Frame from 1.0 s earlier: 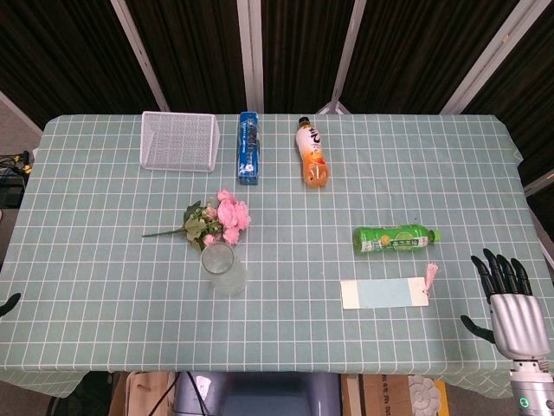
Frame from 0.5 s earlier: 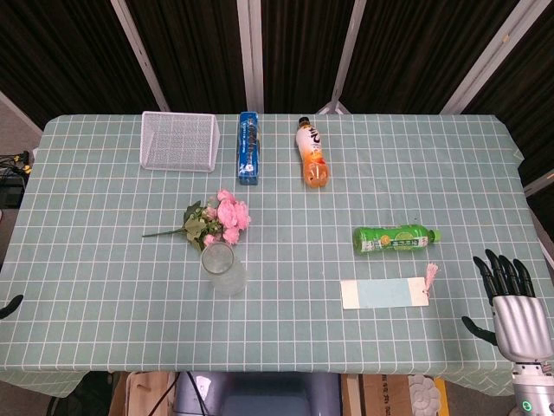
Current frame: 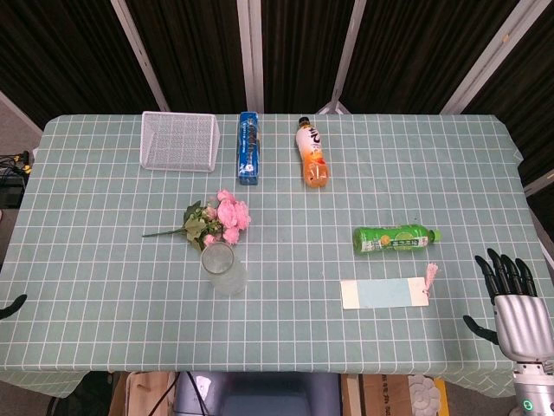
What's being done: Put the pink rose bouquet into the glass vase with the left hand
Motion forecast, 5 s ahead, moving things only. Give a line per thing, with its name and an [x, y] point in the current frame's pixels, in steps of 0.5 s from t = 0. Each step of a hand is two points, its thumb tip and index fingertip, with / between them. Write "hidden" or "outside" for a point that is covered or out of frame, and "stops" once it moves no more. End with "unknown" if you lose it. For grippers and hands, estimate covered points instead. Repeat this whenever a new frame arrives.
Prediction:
pink rose bouquet: [212, 222] [212, 222] [212, 222] [212, 222] [215, 221] [219, 217] [216, 211] [189, 183] [136, 146] [180, 172] [220, 203]
left robot hand: [26, 296]/[0, 236] [68, 264]/[53, 209] [140, 242]/[136, 190] [184, 245]/[184, 194] [206, 244]/[210, 198] [211, 238]/[220, 200] [211, 232]/[217, 198] [186, 208]/[182, 172] [156, 180]/[138, 156] [199, 214]/[185, 185] [231, 239]/[218, 210]

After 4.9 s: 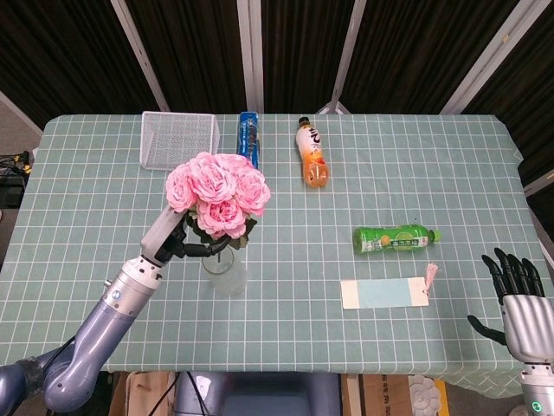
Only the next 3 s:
pink rose bouquet: [218, 201] [226, 211] [235, 228] [228, 237] [222, 235] stops
left robot hand: [230, 238]/[216, 209] [235, 243]/[224, 217] [239, 258]/[229, 226] [229, 277]/[222, 226] [197, 279]/[196, 209] [148, 285]/[158, 225] [68, 301]/[55, 242]

